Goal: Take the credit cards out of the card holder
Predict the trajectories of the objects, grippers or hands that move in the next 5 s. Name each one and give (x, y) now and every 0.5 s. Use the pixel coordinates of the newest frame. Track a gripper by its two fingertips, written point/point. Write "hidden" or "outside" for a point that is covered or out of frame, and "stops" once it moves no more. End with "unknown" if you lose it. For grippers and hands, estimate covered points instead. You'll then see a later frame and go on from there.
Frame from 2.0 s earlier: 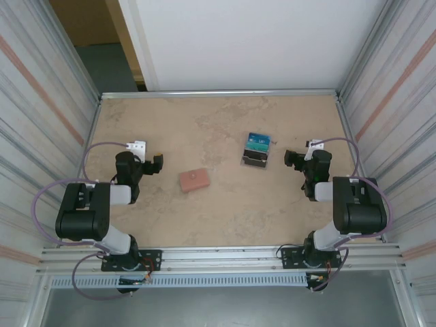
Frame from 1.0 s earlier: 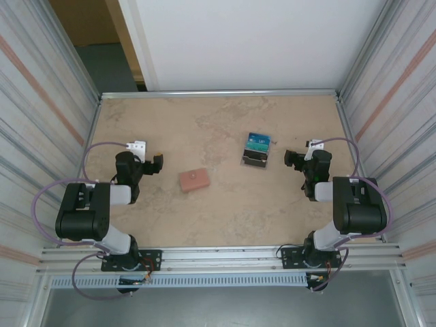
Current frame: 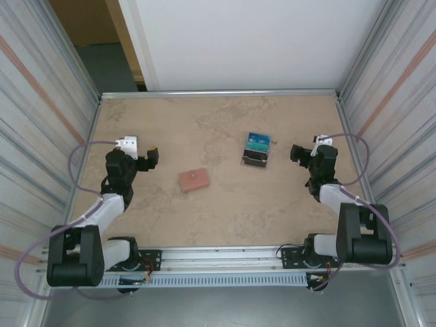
pink card holder: (194, 180) (194, 180) (195, 180) (199, 180) (212, 182) (215, 182) (215, 182) (215, 182) (214, 178) (215, 175) (217, 174)
robot's left gripper: (126, 144)/(150, 145) (146, 160)/(170, 158) (171, 183)/(193, 181) (185, 172)/(206, 172) (206, 166)/(224, 172) (196, 167)/(213, 169) (197, 183)/(211, 181) (202, 181)/(216, 177) (207, 178)/(218, 175) (210, 175)/(218, 173) (214, 173)/(216, 172)
robot's right gripper: (299, 144)/(322, 149) (297, 147)/(321, 154) (293, 155)/(317, 163) (288, 157)/(312, 165) (283, 153)/(308, 160) (258, 165)/(278, 168) (237, 174)/(247, 175) (228, 177)/(233, 178) (226, 179)/(227, 180) stops

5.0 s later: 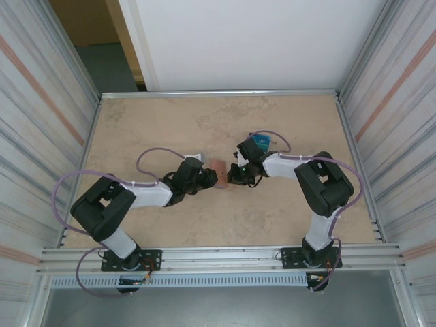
pink card holder: (217, 174) (214, 168) (217, 162) (221, 161) (223, 163) (224, 165) (224, 168) (220, 168) (212, 163) (209, 159) (208, 159)
robot's left gripper: (214, 173)/(216, 172) (208, 163)/(210, 163) (210, 159)/(211, 159) (216, 158)/(216, 159) (217, 160)/(218, 160) (217, 166)/(219, 170) (218, 170)/(219, 171) (214, 170)/(215, 171) (202, 166)/(204, 167) (201, 162)/(203, 163) (202, 162)/(204, 163)
robot's right gripper: (227, 179)/(229, 180) (232, 163)/(241, 165) (227, 152)/(237, 153) (226, 150)/(232, 149) (227, 148)/(228, 148) (227, 151)/(227, 151) (227, 152)/(229, 152) (231, 152)/(243, 154) (231, 156)/(244, 158) (214, 161)/(226, 161) (206, 158)/(215, 158)

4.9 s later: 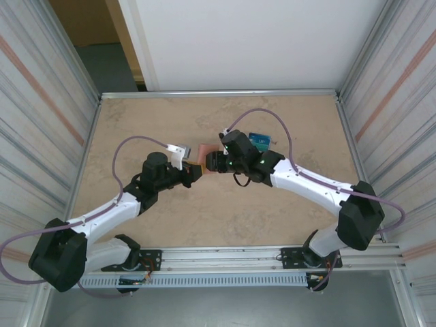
robot's right gripper: (207, 159)/(216, 159) (206, 156)/(215, 156) (208, 156)/(215, 156) (209, 156)/(214, 156) (212, 156)/(214, 156) (216, 157)/(218, 157) (231, 156)/(232, 156) (234, 152)/(239, 153) (234, 153)/(245, 153) (227, 159)/(232, 155) (221, 161)/(224, 157)

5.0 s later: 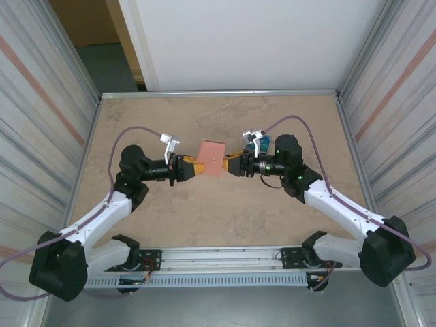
pink card holder: (211, 158) (212, 159) (212, 160) (216, 158) (219, 156) (217, 155) (217, 155) (217, 154) (218, 153) stops
robot's left gripper: (204, 162)/(204, 164) (205, 162)/(205, 164) (204, 159)/(210, 168) (207, 159)/(216, 169) (207, 158)/(221, 170) (203, 156)/(217, 165) (204, 158)/(217, 167) (204, 158)/(213, 163) (210, 158)/(211, 159) (216, 159)/(217, 160) (217, 159)/(218, 160)
robot's right gripper: (221, 161)/(224, 157) (219, 161)/(220, 160) (220, 161)/(220, 161) (224, 159)/(225, 159) (226, 158)/(227, 158) (228, 158)/(229, 158) (230, 158)/(231, 158) (232, 157)/(233, 157) (231, 157)/(232, 157) (226, 155)/(233, 153) (223, 157)/(233, 154)

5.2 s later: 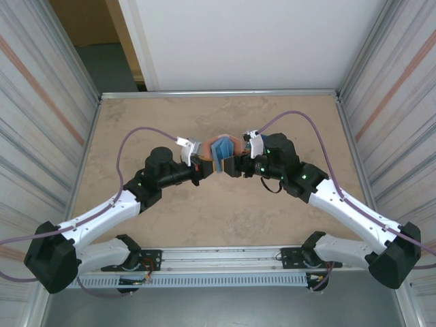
pink card holder: (221, 152) (222, 152) (223, 153) (225, 153) (226, 153) (226, 156) (227, 164) (232, 182) (237, 192) (236, 194) (232, 194)
robot's left gripper: (216, 158)/(217, 159) (217, 159)/(217, 160) (215, 159)/(217, 161) (212, 154)/(222, 162) (215, 156)/(223, 162) (222, 160)/(223, 161) (218, 170)/(220, 171) (225, 190)/(226, 190) (230, 198)/(231, 198) (226, 197)/(228, 197) (215, 196)/(223, 195)
robot's right gripper: (222, 159)/(234, 154) (227, 156)/(234, 154) (234, 155)/(236, 154) (236, 155)/(238, 154) (237, 155)/(239, 155) (238, 157)/(240, 157) (248, 152)/(269, 152) (260, 149)/(283, 151) (253, 158)/(273, 164) (245, 156)/(261, 162) (245, 157)/(261, 163)

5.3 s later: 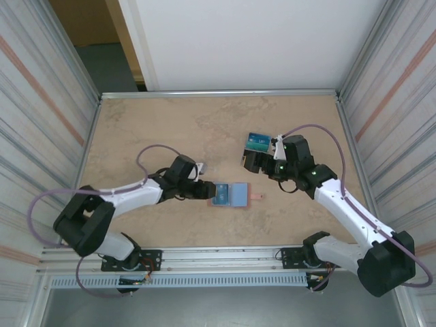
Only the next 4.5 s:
robot's left gripper: (206, 189)/(216, 189) (204, 184)/(211, 185) (210, 188)/(215, 189) (213, 186)/(219, 188) stops
robot's right gripper: (244, 161)/(261, 167) (237, 176)/(243, 178) (230, 189)/(233, 191) (228, 193)/(230, 194) (227, 195)/(229, 196) (226, 195)/(227, 195) (226, 194)/(227, 195) (226, 194)/(226, 195) (226, 195)/(226, 195) (229, 195)/(229, 195)

